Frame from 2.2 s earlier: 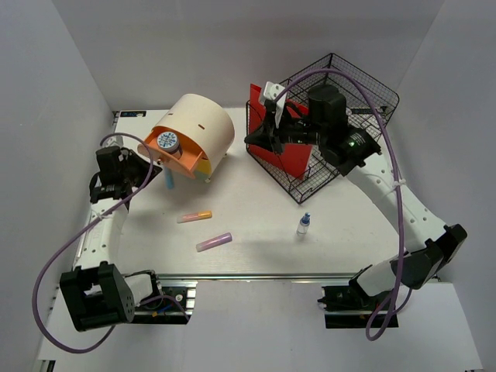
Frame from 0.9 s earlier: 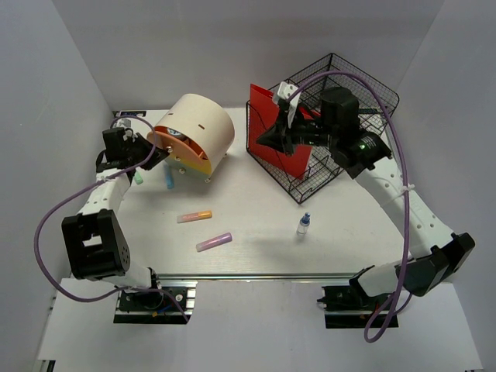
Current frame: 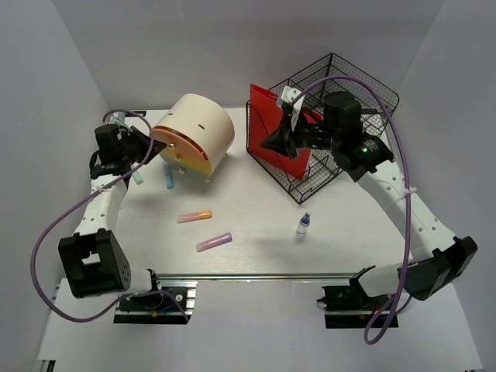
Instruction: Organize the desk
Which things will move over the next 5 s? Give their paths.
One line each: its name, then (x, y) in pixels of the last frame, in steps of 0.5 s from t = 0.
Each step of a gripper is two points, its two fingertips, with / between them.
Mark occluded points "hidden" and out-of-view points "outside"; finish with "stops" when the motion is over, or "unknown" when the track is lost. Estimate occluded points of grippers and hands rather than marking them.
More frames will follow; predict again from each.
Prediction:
robot's left gripper: (165, 144)/(165, 144) (167, 145)/(167, 145) (168, 141)/(168, 141) (164, 151)/(169, 144) (163, 166)/(172, 156) (170, 161)/(175, 153) (175, 160)/(178, 154) (177, 160)/(180, 153) (178, 157)/(179, 153) (175, 161)/(177, 158) (169, 168)/(171, 164)
robot's right gripper: (260, 144)/(260, 144) (261, 146)/(261, 146) (262, 146)/(262, 146) (264, 150)/(264, 150) (264, 171)/(267, 162) (266, 175)/(267, 174) stops

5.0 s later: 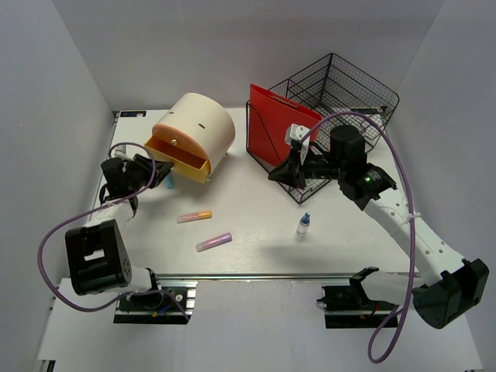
robot's left gripper: (169, 168)/(171, 164) (165, 177)/(170, 165) (157, 176)/(165, 164) (155, 183)/(162, 177) (160, 195)/(172, 186) (161, 200)/(173, 192) (162, 204)/(174, 196) (161, 206)/(173, 197) (157, 203)/(166, 196) (159, 201)/(172, 192) (161, 201)/(175, 193)
robot's right gripper: (268, 176)/(268, 174) (268, 179)/(269, 174) (268, 185)/(270, 174) (275, 195)/(277, 184) (288, 211)/(292, 192) (295, 217)/(299, 201) (295, 217)/(299, 201) (294, 218)/(299, 202) (294, 217)/(298, 202) (296, 216)/(304, 196) (299, 220)/(309, 201)

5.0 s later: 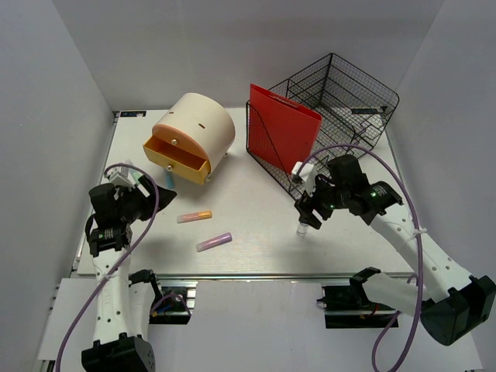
small spray bottle with blue cap: (304, 224) (304, 224) (304, 224) (304, 224) (304, 224) (304, 224) (304, 224) (304, 224) (295, 213) (264, 173) (230, 149)
robot's left gripper: (161, 201)/(175, 192) (162, 204)/(176, 195) (162, 203)/(176, 194) (163, 203)/(176, 194) (163, 203)/(176, 194) (162, 202)/(176, 193) (162, 202)/(176, 193) (162, 202)/(176, 193) (162, 202)/(176, 193) (156, 191)/(171, 182) (147, 190)/(163, 179)
robot's right gripper: (299, 220)/(309, 201) (301, 225)/(312, 207) (302, 232)/(313, 216) (300, 230)/(309, 217) (300, 229)/(308, 218) (301, 233)/(309, 221) (302, 233)/(308, 223) (301, 230)/(307, 221) (301, 228)/(305, 221) (277, 181)/(279, 171) (222, 153)/(222, 142)

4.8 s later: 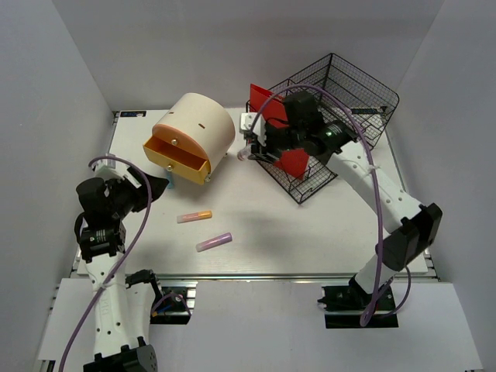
small spray bottle with blue cap: (248, 153) (208, 145) (180, 142) (174, 148) (171, 150) (170, 150) (173, 153) hidden hidden hidden hidden
robot's left gripper: (151, 189)/(166, 180) (135, 190)/(153, 178) (127, 193)/(146, 180) (129, 196)/(148, 184) (129, 196)/(148, 184) (129, 197)/(148, 184) (130, 197)/(149, 185) (130, 197)/(149, 185) (155, 189)/(157, 188) (167, 184)/(168, 183) (161, 165)/(162, 164)
robot's right gripper: (248, 158)/(248, 147) (196, 146)/(197, 135) (178, 142)/(179, 132) (174, 151)/(174, 140) (170, 155)/(170, 145) (171, 155)/(171, 145) (174, 158)/(174, 148) (173, 161)/(174, 142) (181, 129)/(181, 129) (261, 154)/(261, 154) (272, 162)/(272, 162)

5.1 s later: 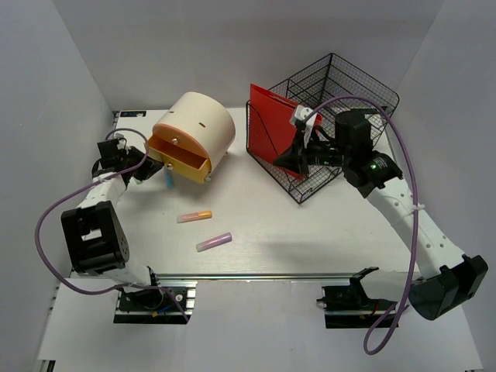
robot's left gripper: (161, 166)/(163, 164) (168, 160)/(171, 155) (171, 159)/(176, 153) (172, 162)/(172, 161) (177, 178)/(182, 172) (181, 176)/(185, 169) (182, 174)/(185, 167) (183, 171)/(185, 165) (183, 169)/(185, 166) (177, 175)/(178, 172) (173, 183)/(178, 173)
robot's right gripper: (273, 162)/(273, 162) (277, 165)/(277, 165) (281, 166)/(281, 166) (280, 173)/(280, 173) (280, 188)/(280, 188) (281, 194)/(281, 194) (281, 195)/(281, 195) stops

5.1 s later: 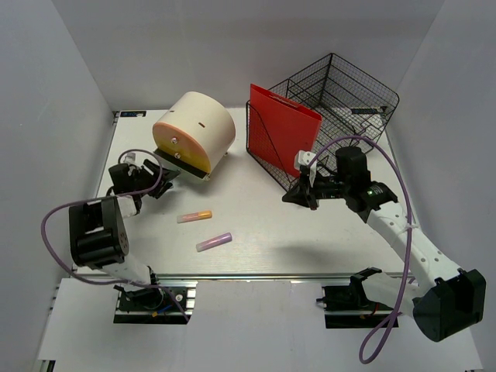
green highlighter: hidden hidden (134, 172) (134, 172) (135, 172) (137, 170) (141, 168) (146, 165) (160, 156) (168, 156) (168, 158)
robot's left gripper: (171, 183)/(178, 173) (153, 180)/(158, 173) (126, 175)/(137, 164) (125, 177)/(137, 168) (128, 175)/(139, 168) (133, 172)/(138, 169) (136, 177)/(140, 174) (143, 166)/(148, 162) (159, 156)/(162, 152) (169, 156)/(172, 152) (169, 162)/(170, 158)

